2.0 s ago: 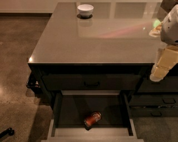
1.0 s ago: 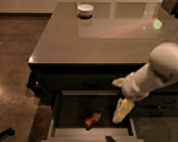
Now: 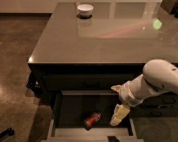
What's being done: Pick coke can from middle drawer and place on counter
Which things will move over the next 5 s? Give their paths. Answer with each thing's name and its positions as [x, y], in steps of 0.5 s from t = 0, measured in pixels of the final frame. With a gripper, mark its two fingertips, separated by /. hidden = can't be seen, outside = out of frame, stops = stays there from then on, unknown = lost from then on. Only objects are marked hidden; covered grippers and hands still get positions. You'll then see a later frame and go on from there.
red coke can: [93, 119] [93, 119] [93, 119] [93, 119] [93, 119] [93, 119] [93, 119] [92, 119] [91, 120] [90, 117] [90, 108]
robot gripper with yellow fingers: [112, 124]/[111, 88] [108, 123]/[111, 92] [105, 124]/[109, 94] [101, 126]/[104, 97] [93, 131]/[95, 104] [91, 130]/[93, 104] [90, 130]/[91, 104] [92, 132]/[93, 106] [92, 129]/[93, 110] [91, 123]/[92, 110] [92, 114]/[93, 102]

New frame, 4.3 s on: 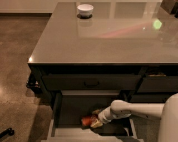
red coke can: [90, 120] [90, 111] [90, 102] [90, 95] [91, 95] [94, 98] [99, 99] [103, 98] [103, 86] [103, 70] [103, 58]
robot gripper with yellow fingers: [91, 126]/[92, 113] [92, 117]/[93, 104] [92, 108]/[93, 96] [93, 102]/[94, 89] [93, 101]/[94, 88] [96, 105]/[98, 92] [101, 107]/[103, 92] [105, 106]/[107, 92] [105, 94]/[107, 79] [106, 79]/[107, 62] [106, 67]/[107, 49]

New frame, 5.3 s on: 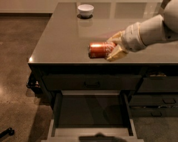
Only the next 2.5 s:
red coke can: [103, 50] [103, 49] [103, 48] [103, 47] [103, 47] [103, 45]
robot gripper with yellow fingers: [107, 59]/[107, 41] [106, 58]/[107, 41] [106, 56]/[107, 40] [106, 55]/[107, 40] [106, 55]/[107, 40] [106, 53]/[107, 38]

